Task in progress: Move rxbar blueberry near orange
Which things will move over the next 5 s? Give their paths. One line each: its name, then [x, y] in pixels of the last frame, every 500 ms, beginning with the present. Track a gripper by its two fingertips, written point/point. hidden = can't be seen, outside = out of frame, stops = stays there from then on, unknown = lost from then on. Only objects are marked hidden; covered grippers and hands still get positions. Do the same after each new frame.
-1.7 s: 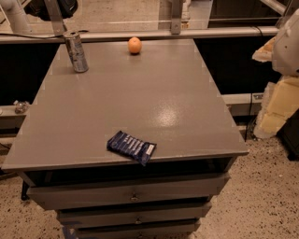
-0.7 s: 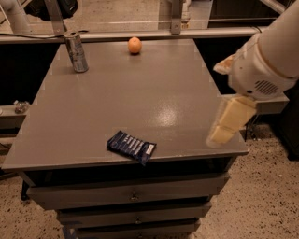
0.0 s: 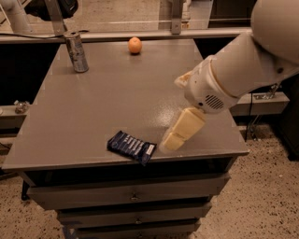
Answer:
dark blue RXBAR blueberry bar: [132, 147] [132, 147] [132, 147] [132, 147] [132, 147] [132, 147] [132, 147] [132, 147] [128, 149] [136, 138] [167, 109]
robot gripper with yellow fingers: [164, 149]/[177, 82] [139, 159]/[157, 95] [124, 169]/[145, 105] [116, 176]/[138, 115] [115, 178]/[134, 124] [116, 171]/[132, 127] [118, 163]/[131, 129] [119, 159]/[129, 131] [119, 154]/[126, 136] [126, 143]/[132, 125] [156, 112]/[161, 95]

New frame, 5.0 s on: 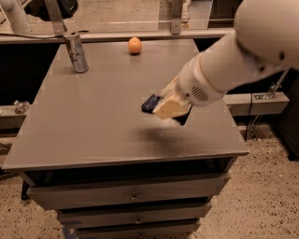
dark blue RXBAR blueberry bar: [167, 109] [171, 98] [173, 89] [175, 79] [178, 62] [172, 53] [167, 50] [161, 50] [157, 52] [154, 54] [150, 56]
robot gripper with yellow fingers: [156, 112]/[161, 95] [159, 100]/[166, 83] [162, 91]/[169, 75] [165, 81]/[172, 65] [168, 63]/[175, 50] [164, 54]/[169, 42] [158, 51]/[164, 41] [153, 51]/[159, 41] [149, 53]/[154, 43] [145, 55]/[151, 45] [142, 58]/[148, 48]

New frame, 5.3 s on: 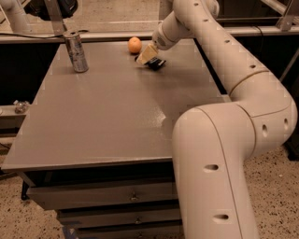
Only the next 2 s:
robot gripper with yellow fingers: [139, 63]/[150, 43] [137, 65]/[151, 38] [141, 63]/[159, 33] [159, 66]/[180, 32] [177, 77]/[199, 39]

